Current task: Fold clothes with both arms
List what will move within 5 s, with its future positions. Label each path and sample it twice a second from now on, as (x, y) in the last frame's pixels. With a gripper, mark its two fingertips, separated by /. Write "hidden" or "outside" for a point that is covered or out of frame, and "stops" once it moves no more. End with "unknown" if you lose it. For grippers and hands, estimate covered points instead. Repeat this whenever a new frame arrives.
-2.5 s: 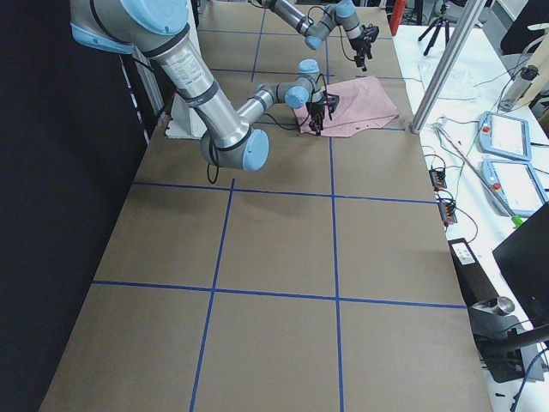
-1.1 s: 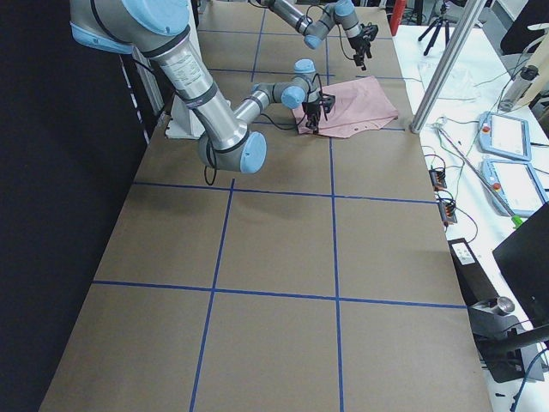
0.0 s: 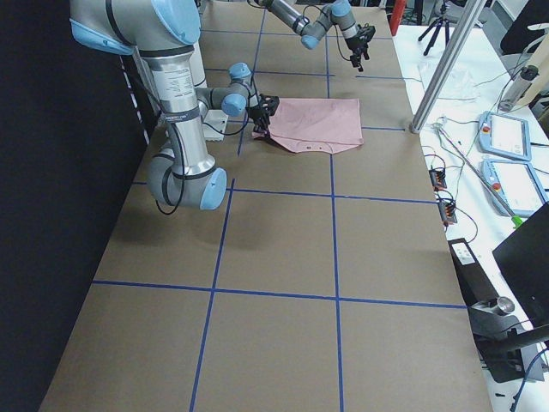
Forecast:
robot's left gripper: (367, 62)/(361, 73) (355, 62)/(349, 71) (307, 71)/(303, 77) (271, 88)/(269, 94) (264, 97)/(263, 101) (262, 99)/(261, 103) stops
robot's right gripper: (269, 136)/(268, 136) (266, 129)/(262, 140) (266, 123)/(260, 138) (266, 122)/(260, 137) (266, 122)/(260, 137) (266, 122)/(260, 137) (266, 122)/(260, 138) (265, 122)/(258, 137) (264, 125)/(258, 138) (265, 129)/(259, 140) (266, 132)/(261, 141)

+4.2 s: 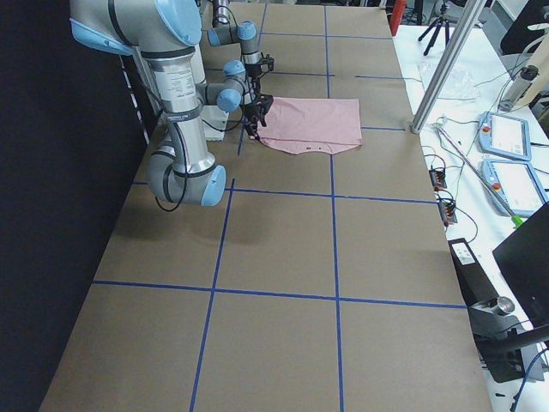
pink shirt: (311, 124) (311, 124) (311, 124) (311, 124) (311, 124) (310, 124) (301, 123) (292, 122) (287, 121) (292, 122) (294, 122)
robot's left gripper: (260, 102)/(260, 102) (259, 102)/(259, 102) (259, 102)/(259, 102) (259, 102)/(259, 102) (259, 102)/(259, 102) (259, 101)/(259, 101) (252, 83)/(252, 83) (245, 64)/(245, 64) (262, 78)/(262, 78) (283, 86)/(283, 86) (320, 84)/(319, 88)
robot's right gripper: (265, 128)/(259, 139) (265, 131)/(260, 141) (266, 132)/(261, 141) (266, 135)/(262, 142) (264, 139)/(264, 139) (265, 138)/(265, 139) (262, 120)/(262, 120) (252, 106)/(252, 106) (270, 114)/(269, 114) (293, 122)/(293, 122) (330, 129)/(328, 134)

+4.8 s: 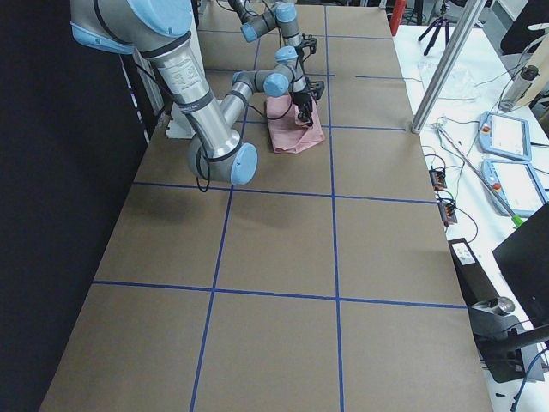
robot's left gripper: (301, 85)/(301, 85) (329, 80)/(325, 88) (330, 74)/(325, 83) (333, 54)/(325, 63) (339, 18)/(329, 28) (326, 4)/(319, 13) outside outside stops
robot's right gripper: (310, 125)/(310, 126) (343, 127)/(341, 136) (348, 125)/(345, 139) (340, 141)/(340, 156) (326, 191)/(331, 211) (297, 258)/(294, 284) (286, 261)/(279, 290) (277, 256)/(269, 286) stops

